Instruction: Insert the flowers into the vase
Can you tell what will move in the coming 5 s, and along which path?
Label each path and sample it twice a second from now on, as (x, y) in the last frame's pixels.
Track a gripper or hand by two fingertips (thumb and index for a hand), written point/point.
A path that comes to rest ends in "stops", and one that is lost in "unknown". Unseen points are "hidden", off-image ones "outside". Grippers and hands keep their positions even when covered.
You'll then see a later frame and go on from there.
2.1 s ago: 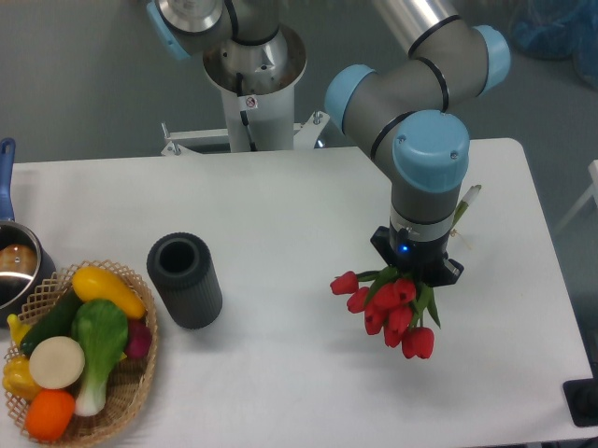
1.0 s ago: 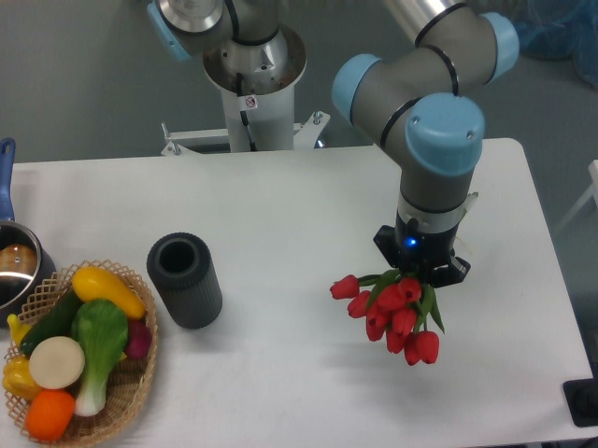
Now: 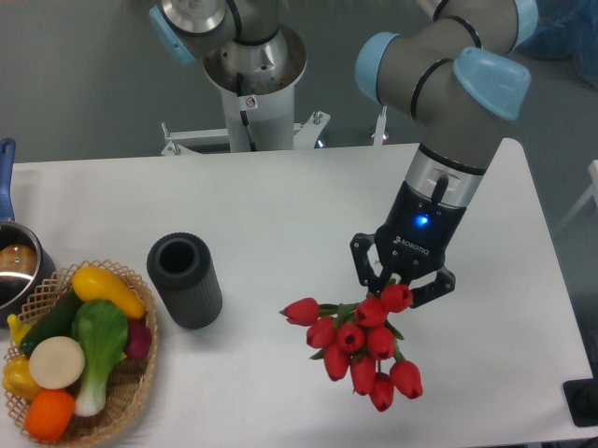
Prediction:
red tulip bouquet: (359, 343) (327, 337) (294, 313) (227, 250) (172, 194) (131, 185) (130, 188) (129, 191) (130, 199) (131, 207) (133, 215)
gripper: (384, 323)/(373, 318) (353, 325)/(342, 319) (328, 313)/(314, 304) (260, 263)/(248, 253) (206, 213)/(194, 201) (145, 209)/(135, 197) (145, 211)/(135, 199) (147, 214)/(138, 202) (148, 220)/(139, 208) (149, 229)/(141, 218) (151, 235)/(144, 224)

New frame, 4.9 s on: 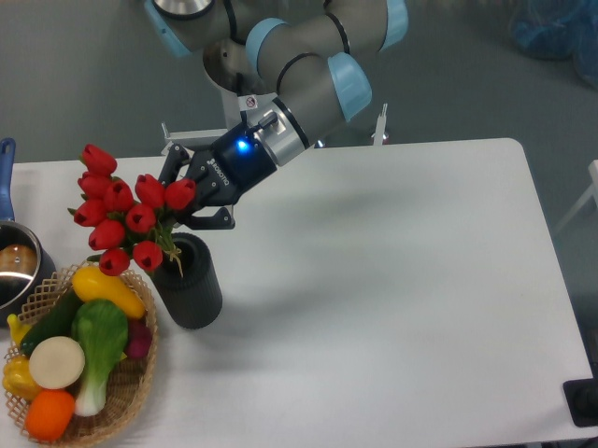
red tulip bouquet: (133, 213) (134, 222) (135, 226) (136, 231) (138, 235) (146, 238) (158, 242) (160, 242) stops
human hand: outside outside outside outside outside outside outside outside outside (208, 317)/(131, 294) (210, 297)/(143, 284)
gripper: (150, 233)/(142, 222) (151, 244)/(144, 233) (152, 249)/(144, 235) (155, 251)/(146, 237) (163, 260)/(142, 225) (174, 262)/(146, 217) (202, 255)/(166, 207) (248, 242)/(206, 198) (335, 231)/(284, 201) (418, 211)/(365, 193) (460, 200)/(406, 181)

